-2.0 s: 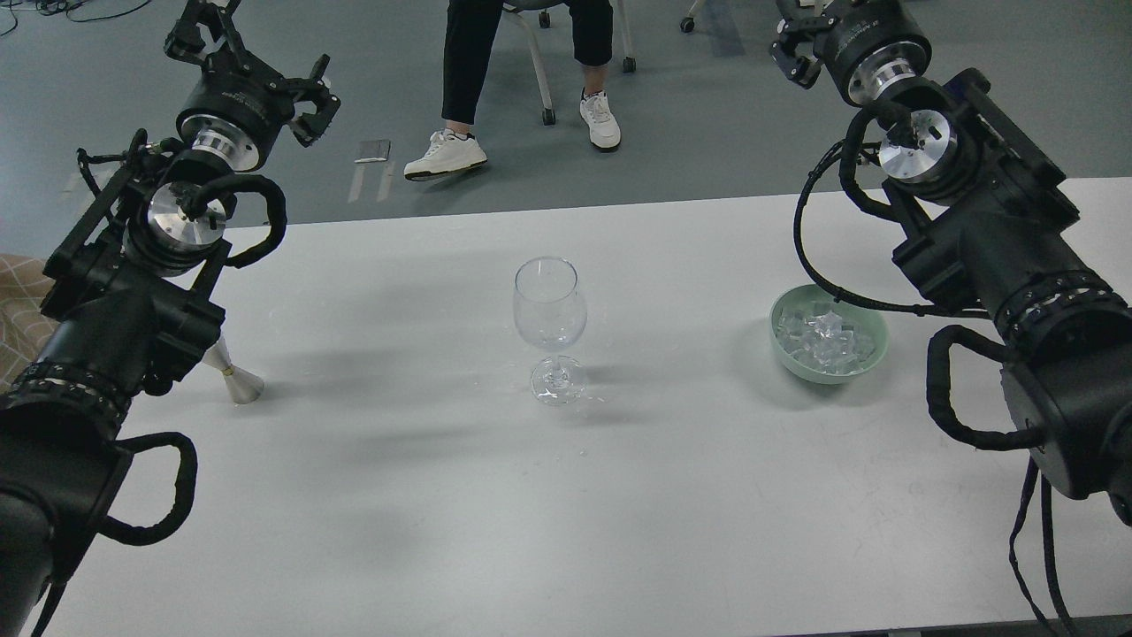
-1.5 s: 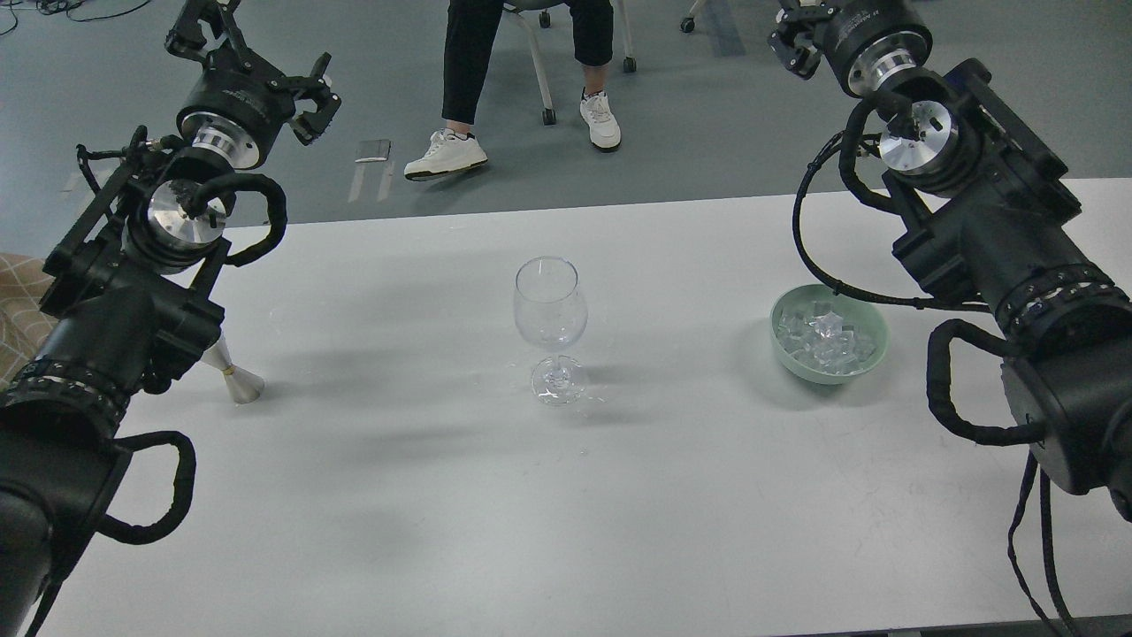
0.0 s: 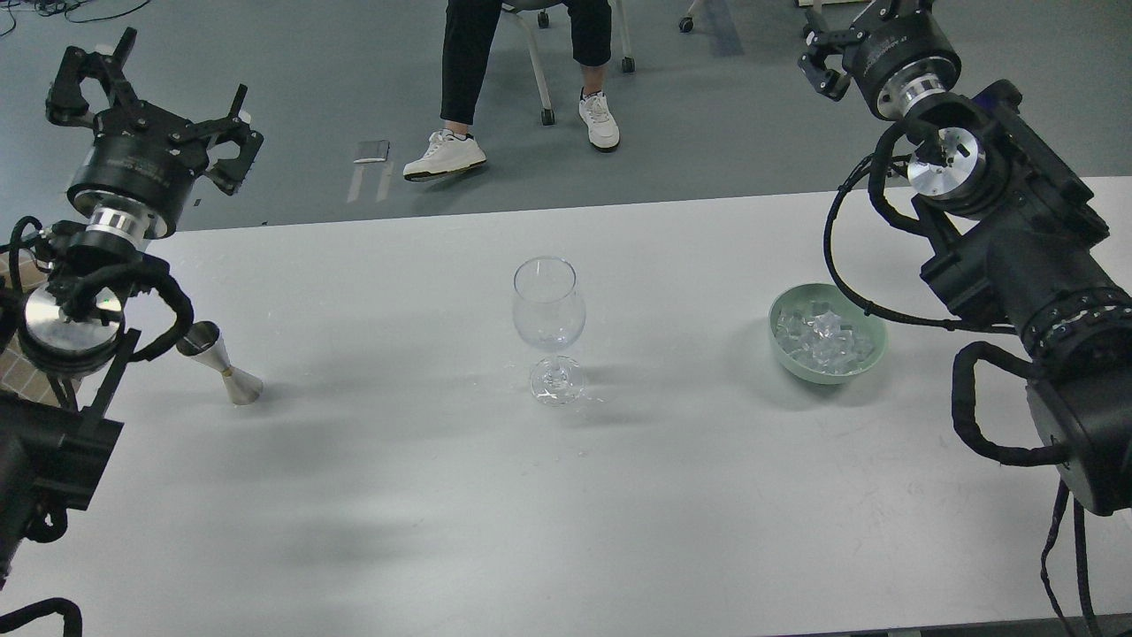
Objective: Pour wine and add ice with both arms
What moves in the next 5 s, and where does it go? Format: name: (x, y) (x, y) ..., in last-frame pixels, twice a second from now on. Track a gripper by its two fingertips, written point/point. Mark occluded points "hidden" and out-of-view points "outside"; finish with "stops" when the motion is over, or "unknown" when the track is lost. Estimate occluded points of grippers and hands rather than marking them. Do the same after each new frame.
steel jigger: (223, 361) (223, 361) (223, 361) (223, 361) (223, 361) (223, 361) (223, 361) (222, 356) (214, 331) (197, 265) (219, 204)
robot's left gripper: (117, 62)/(222, 107) (62, 288)/(157, 303) (108, 358)/(179, 365) (138, 395)/(200, 397) (186, 376)/(243, 379) (194, 347)/(244, 350) (197, 344)/(238, 346) (205, 335)/(235, 337) (201, 317)/(226, 318) (194, 245)/(216, 247) (239, 176)/(259, 180)
robot's right gripper: outside/(814, 21) outside/(828, 50) (898, 9)/(831, 76) (910, 14)/(842, 80) (916, 14)/(849, 81) (928, 12)/(859, 79) (929, 15)/(861, 82) (928, 24)/(861, 90) (928, 23)/(861, 89) (935, 24)/(867, 89) (946, 25)/(877, 90)

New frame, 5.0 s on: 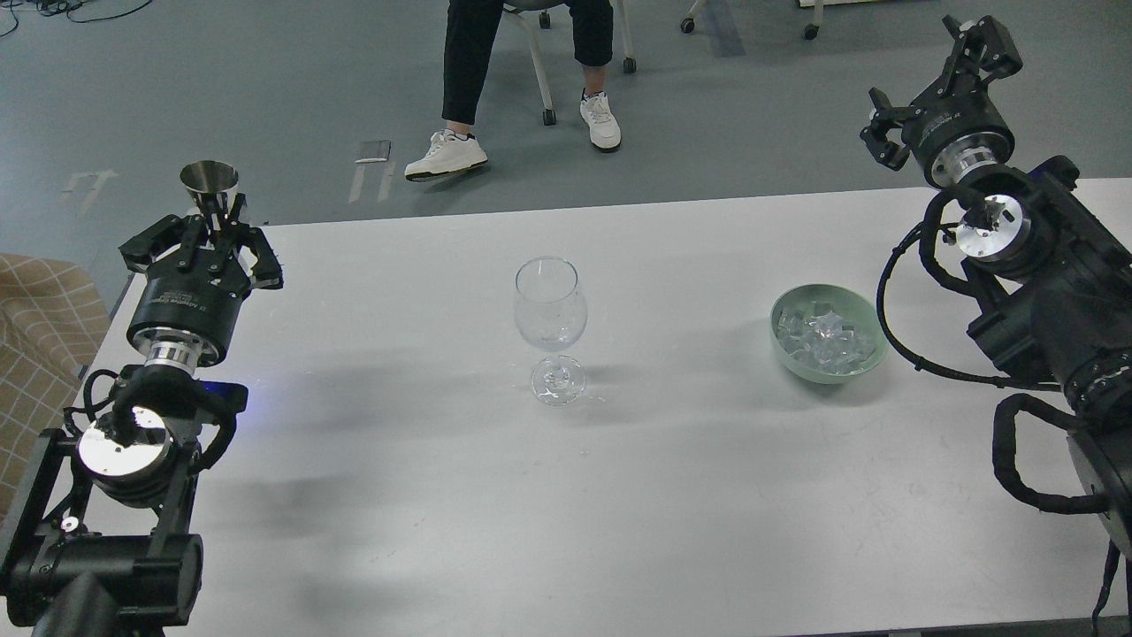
steel jigger: (216, 207) (306, 129) (408, 126) (447, 145) (486, 187) (479, 206) (474, 214) (483, 212) (469, 211) (479, 207) (487, 201)
robot's left gripper: (235, 180)/(254, 184) (316, 118)/(334, 124) (415, 114)/(429, 121) (451, 130)/(464, 139) (485, 164)/(496, 175) (475, 183)/(485, 195) (472, 188)/(481, 199) (479, 182)/(486, 193) (466, 180)/(472, 191) (475, 178)/(480, 190) (486, 156)/(488, 168)
robot's right gripper: (946, 24)/(877, 90) (962, 20)/(891, 86) (971, 18)/(900, 85) (971, 17)/(899, 84) (974, 16)/(902, 83) (973, 15)/(901, 83) (973, 18)/(901, 85) (974, 19)/(903, 86) (975, 23)/(903, 89) (979, 22)/(907, 89) (976, 12)/(903, 80)

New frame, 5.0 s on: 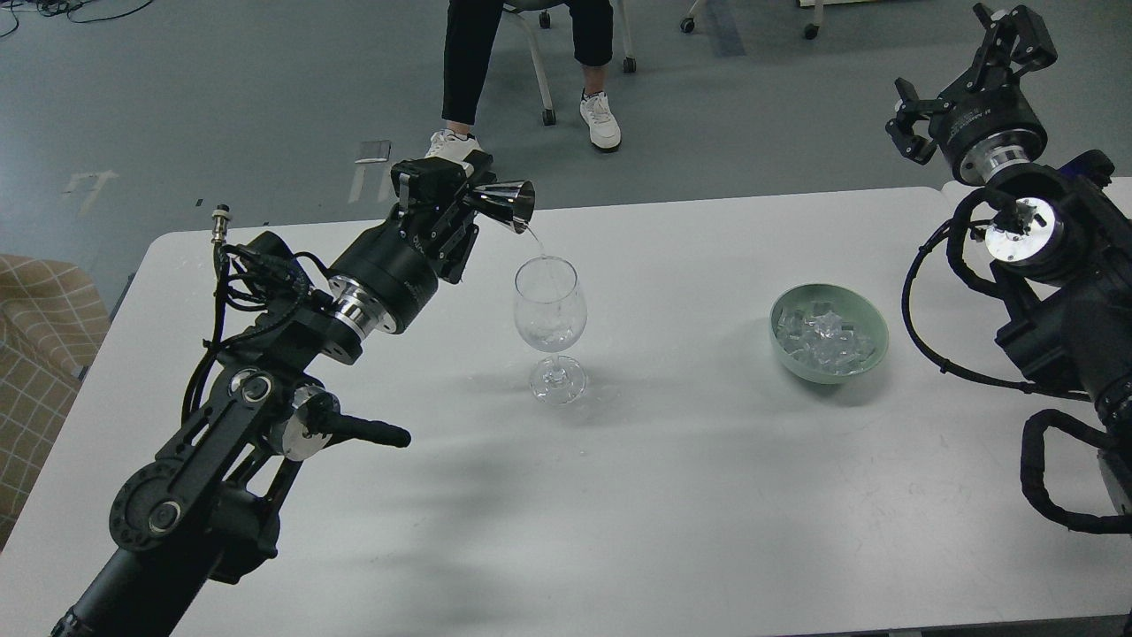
steel jigger: (488, 200) (479, 202) (454, 187) (341, 146) (259, 228) (274, 279) (279, 308) stops
robot's left gripper: (484, 159)/(487, 170) (478, 159)/(480, 170) (476, 152)/(476, 161) (313, 114)/(326, 123) (248, 223)/(276, 230) (264, 244)/(297, 251) (257, 251)/(303, 262) (242, 243)/(308, 259) (215, 161)/(299, 186) (155, 81)/(249, 121) (189, 89)/(278, 135)
robot's right gripper: (975, 11)/(902, 79) (980, 16)/(907, 84) (986, 18)/(913, 85) (984, 33)/(912, 99) (981, 48)/(911, 113) (976, 56)/(908, 121) (968, 61)/(902, 125) (969, 59)/(903, 123) (967, 15)/(900, 87) (929, 13)/(937, 82) (831, 228)/(890, 217)

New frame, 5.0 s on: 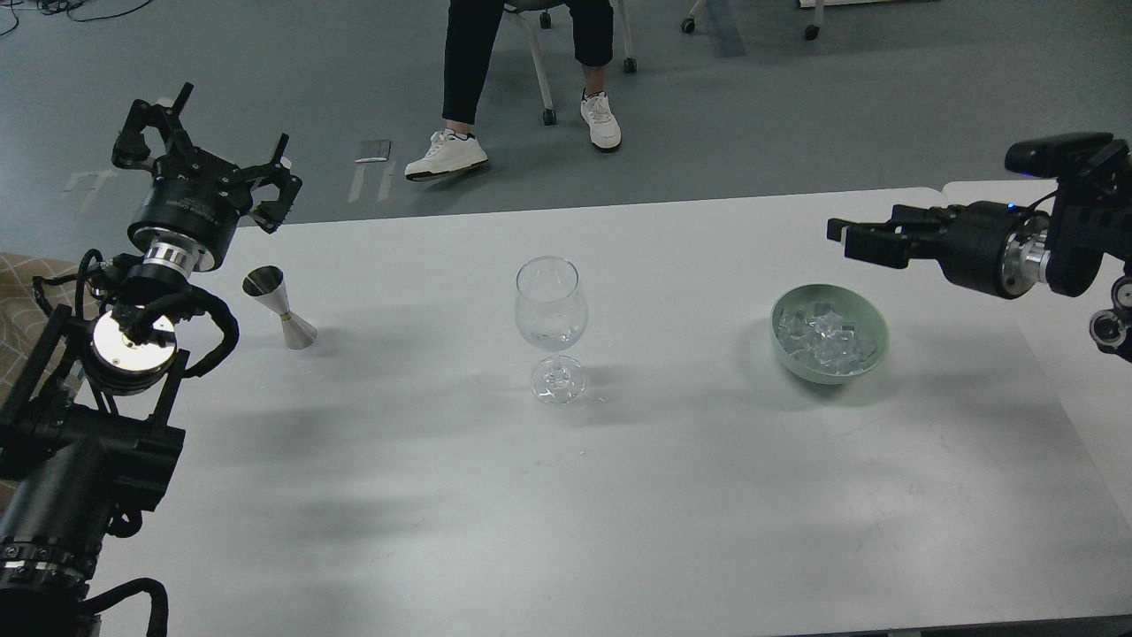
clear ice cube: (824, 326) (824, 326) (824, 326) (826, 322) (829, 313) (819, 313) (779, 228) (676, 201) (574, 224) (551, 228) (548, 239)
robot's left gripper: (189, 90)/(277, 135) (190, 100)/(278, 144) (186, 105)/(274, 148) (183, 112)/(271, 154) (178, 116)/(267, 156) (178, 117)/(266, 157) (179, 116)/(267, 156) (175, 115)/(264, 155) (169, 115)/(259, 155) stops
robot's right gripper: (832, 216)/(891, 208) (817, 319)/(851, 303) (811, 341)/(845, 329) (812, 337)/(833, 329) (828, 330)/(828, 330) (813, 325)/(814, 325) (776, 240)/(777, 240) (670, 216)/(671, 216) (563, 241)/(566, 239) (540, 247)/(544, 245) (532, 261)/(549, 250)

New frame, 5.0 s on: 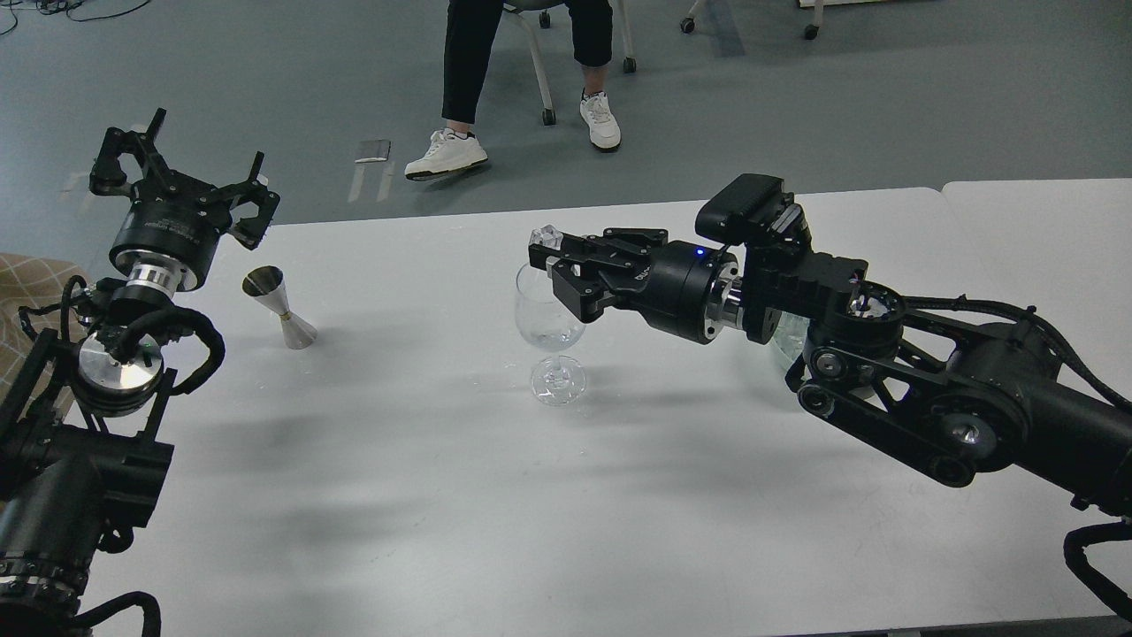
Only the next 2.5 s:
clear ice cube: (548, 239) (550, 322) (552, 331) stops
robot's left gripper: (162, 115)/(252, 153) (162, 116)/(253, 154) (164, 116)/(255, 155) (170, 95)/(260, 136) (200, 36)/(286, 86) (262, 11)/(337, 66)
robot's right gripper: (532, 261)/(549, 250) (529, 264)/(553, 248) (504, 137)/(565, 126) outside outside outside

